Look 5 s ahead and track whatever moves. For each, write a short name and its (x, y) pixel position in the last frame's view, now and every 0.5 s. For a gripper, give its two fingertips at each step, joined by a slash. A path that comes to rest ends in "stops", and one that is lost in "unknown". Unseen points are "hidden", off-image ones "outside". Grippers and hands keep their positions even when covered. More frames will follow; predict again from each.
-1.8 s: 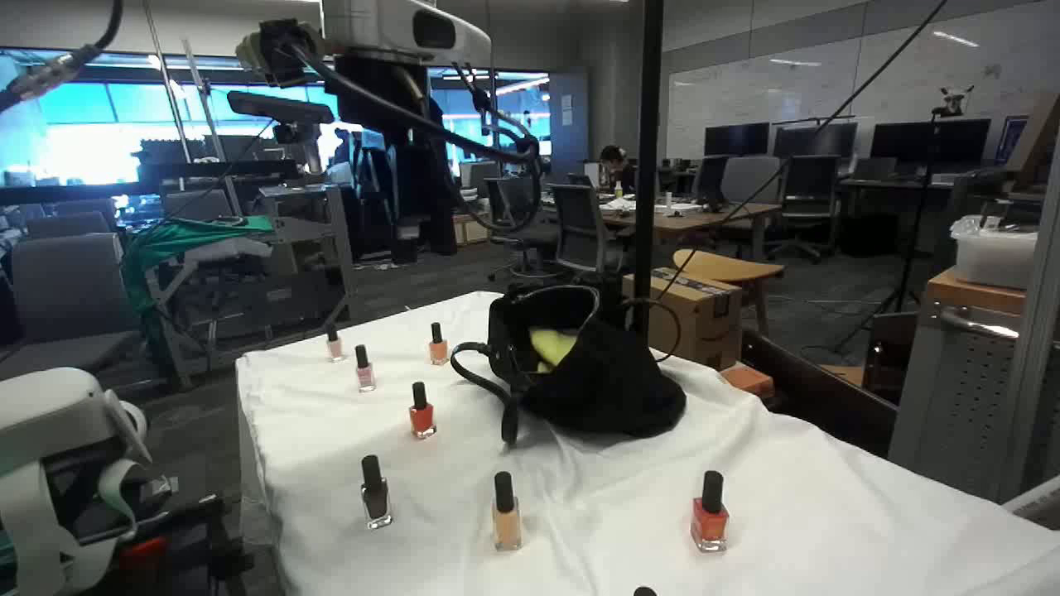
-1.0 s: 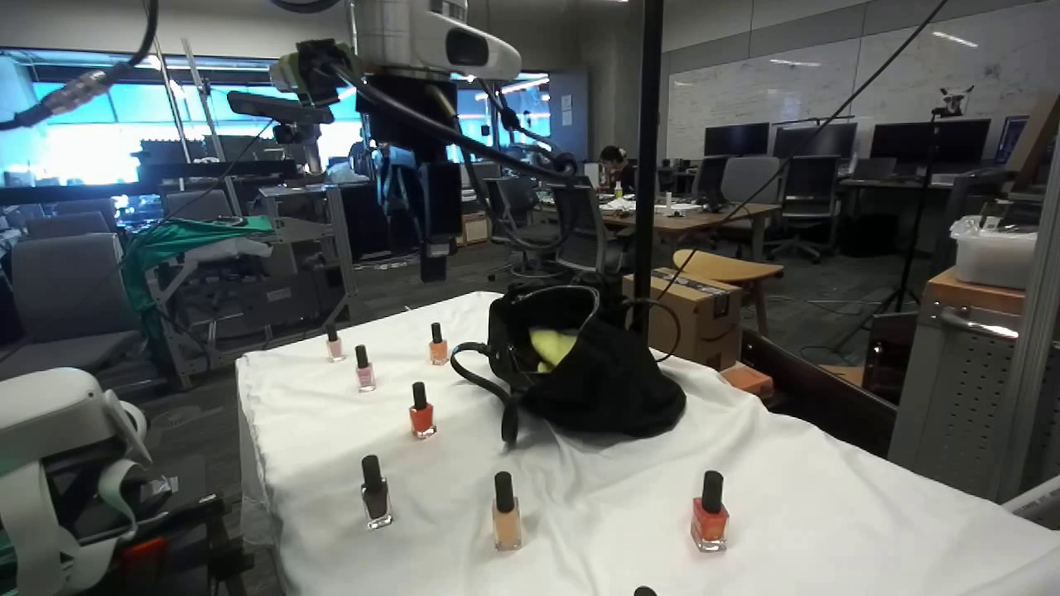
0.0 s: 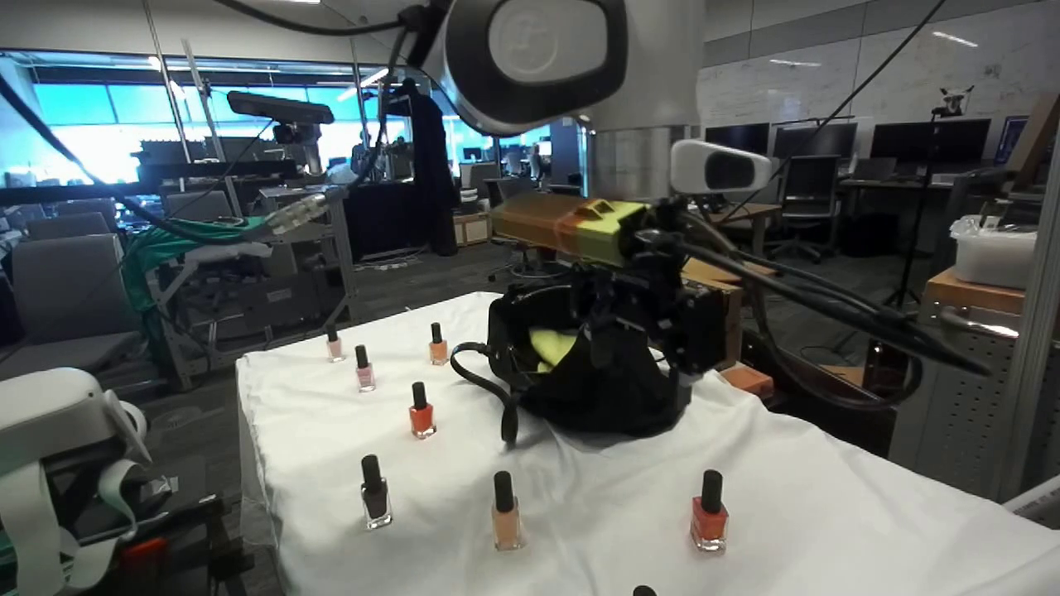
red nail polish bottle: (709, 513) (709, 513) (709, 513) (709, 513) (709, 513) (709, 513) (709, 513) (708, 513) (702, 509) (686, 476) (665, 424)
gripper: (680, 408)/(606, 370) (731, 461)/(645, 419) (739, 477)/(653, 438) (742, 496)/(659, 450) (729, 503)/(661, 449) (736, 534)/(672, 473) (734, 558)/(672, 494) (733, 558)/(675, 495) (711, 552)/(678, 514) (691, 549)/(667, 521) (686, 469)/(658, 450)

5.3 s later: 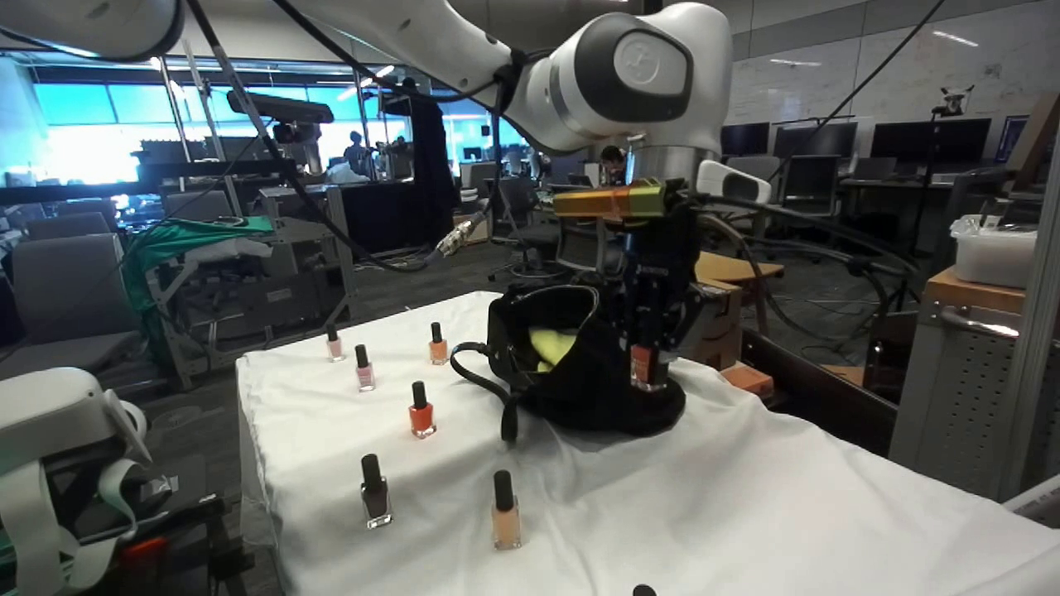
red nail polish bottle: (643, 353) (567, 305) (535, 298) (551, 319) (543, 354) (541, 361) (540, 364) hidden hidden hidden hidden
gripper: (663, 391)/(635, 380) (584, 326)/(561, 323) (545, 317)/(524, 316) (570, 332)/(550, 331) (583, 339)/(545, 336) (561, 316)/(513, 312) (513, 291)/(468, 282) (493, 347)/(455, 322) (503, 449)/(466, 400) (552, 530)/(495, 464) outside/(526, 530)

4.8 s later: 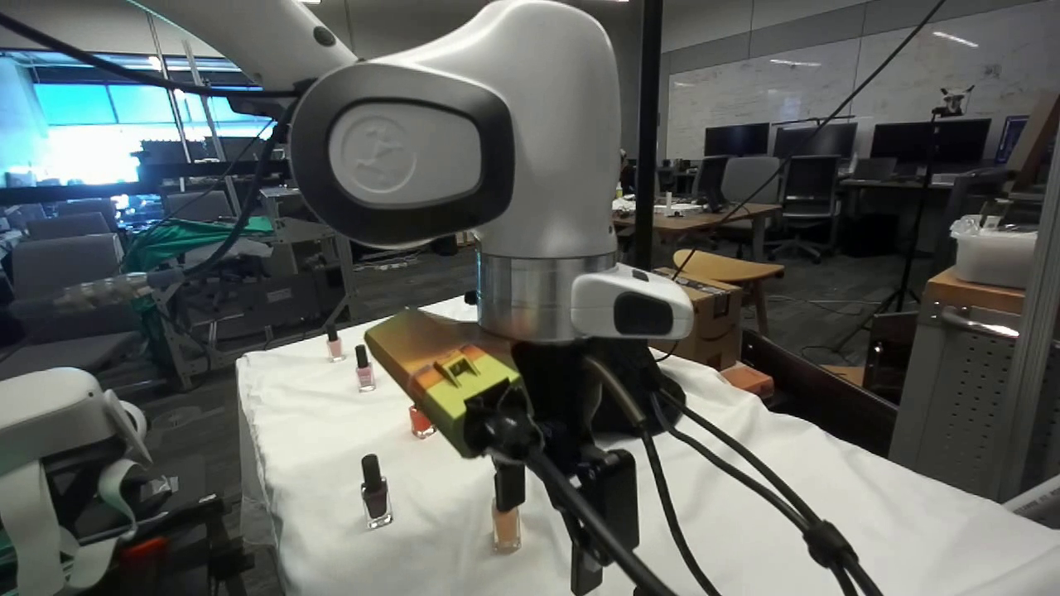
gripper: (584, 584)/(513, 509) outside/(539, 556) outside/(552, 573) outside/(562, 590) outside/(573, 591) outside/(575, 578) outside/(579, 578) outside/(581, 587) outside outside outside

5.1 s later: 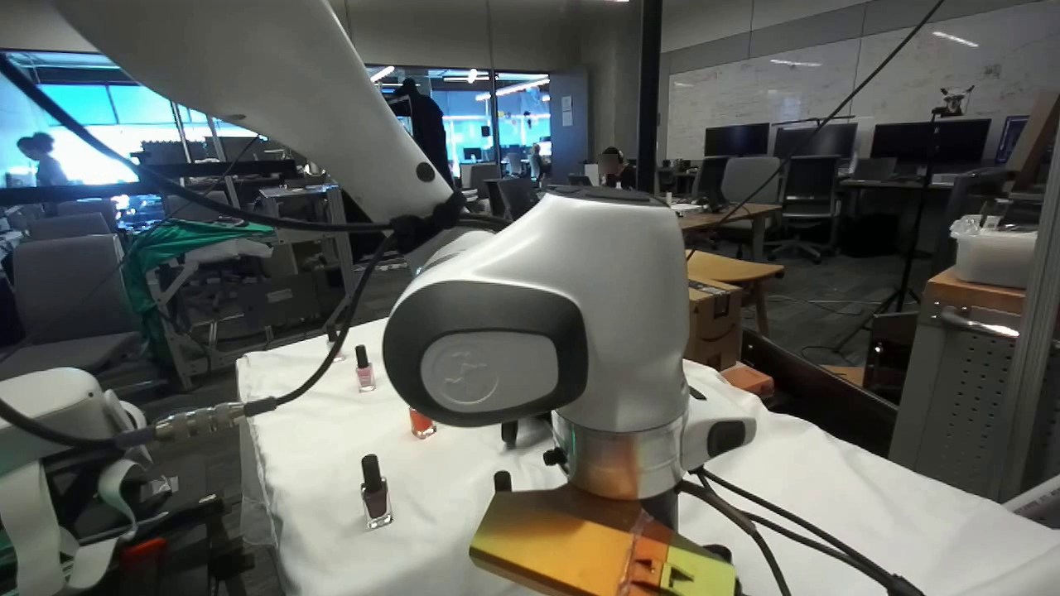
red nail polish bottle: hidden hidden (621, 591) (604, 469) (580, 408) (556, 368) (532, 328) (532, 340) (537, 358) stops
gripper: outside outside outside (635, 507)/(595, 500) (590, 373)/(559, 375) (547, 333)/(521, 337) (545, 339)/(522, 341) (569, 336)/(548, 337) (592, 327)/(549, 329) (569, 317)/(515, 315) (533, 317)/(478, 305)

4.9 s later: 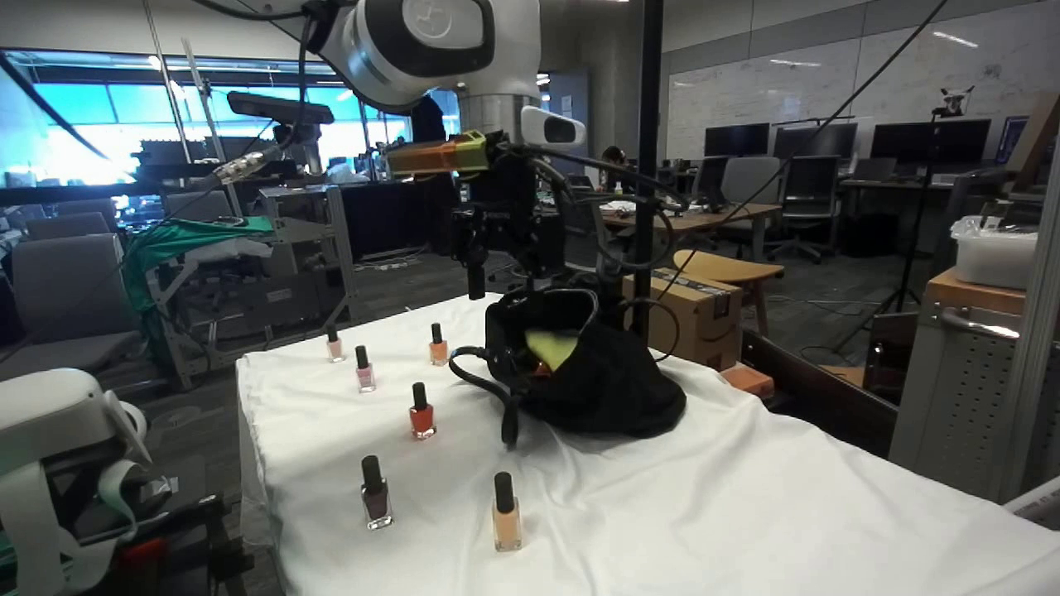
peach nail polish bottle: (505, 513) (505, 513) (505, 513) (505, 513) (505, 513) (505, 513) (505, 513) (506, 514) (503, 502) (496, 442) (505, 328)
gripper: (536, 311)/(481, 301) (518, 385)/(470, 354) (510, 458)/(470, 413) (504, 498)/(470, 447) (512, 536)/(480, 478) (519, 563)/(490, 499) (519, 563)/(491, 499) (515, 554)/(500, 519) (512, 551)/(500, 523) (504, 473)/(488, 455) (522, 343)/(504, 338)

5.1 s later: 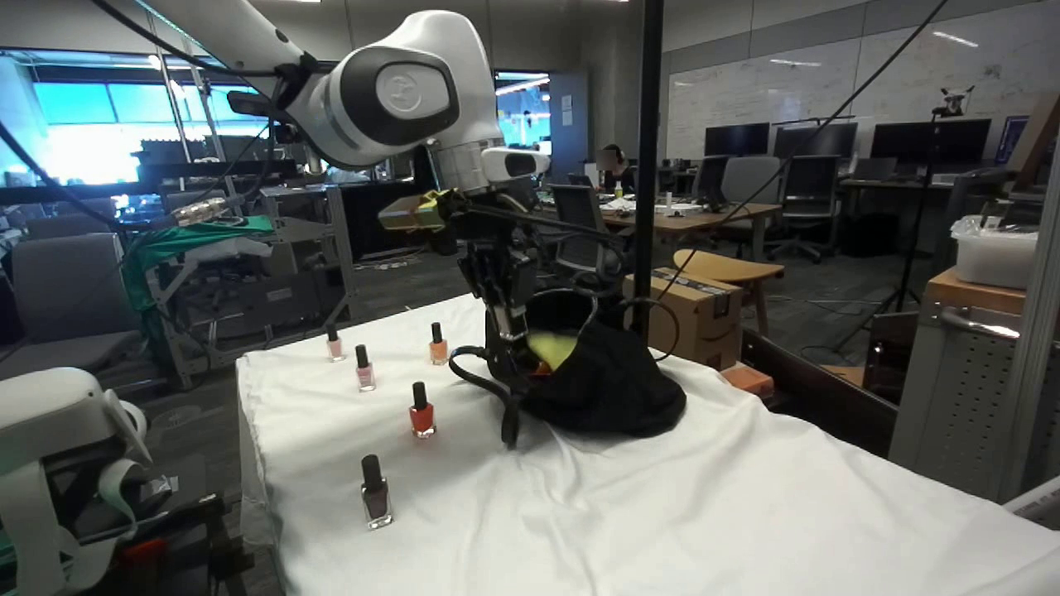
peach nail polish bottle: (507, 313) (513, 297) (550, 308) hidden hidden hidden hidden hidden hidden hidden hidden
gripper: (521, 333)/(503, 329) (532, 313)/(514, 312) (574, 323)/(556, 323) (602, 323)/(575, 322) (596, 323)/(555, 322) (541, 327)/(495, 320) (478, 343)/(434, 324) (396, 392)/(363, 360) (355, 425)/(331, 386) (375, 420)/(355, 382) (364, 446)/(351, 404)

